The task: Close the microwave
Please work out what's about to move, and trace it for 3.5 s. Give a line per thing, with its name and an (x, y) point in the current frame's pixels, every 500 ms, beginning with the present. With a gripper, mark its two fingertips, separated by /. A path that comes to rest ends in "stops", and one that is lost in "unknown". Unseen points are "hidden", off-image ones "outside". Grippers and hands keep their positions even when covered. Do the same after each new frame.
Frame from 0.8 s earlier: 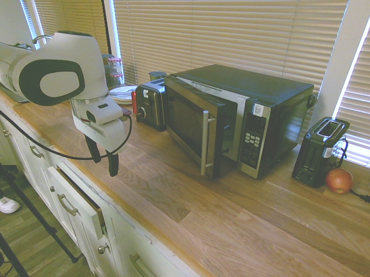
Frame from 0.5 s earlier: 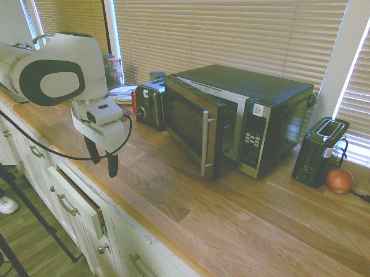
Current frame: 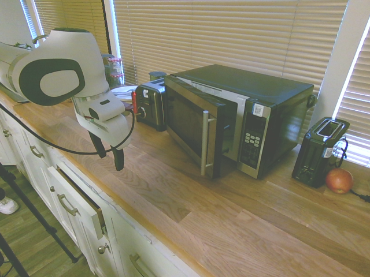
microwave door: (193, 124) (193, 124) (193, 124) (196, 123) (201, 121) stops
gripper: (124, 163)/(109, 152) (156, 140)/(141, 131) (179, 125)/(163, 118) (196, 116)/(180, 109) (215, 112)/(199, 106) (214, 108)/(198, 103) (189, 117)/(174, 111) (158, 135)/(143, 127)

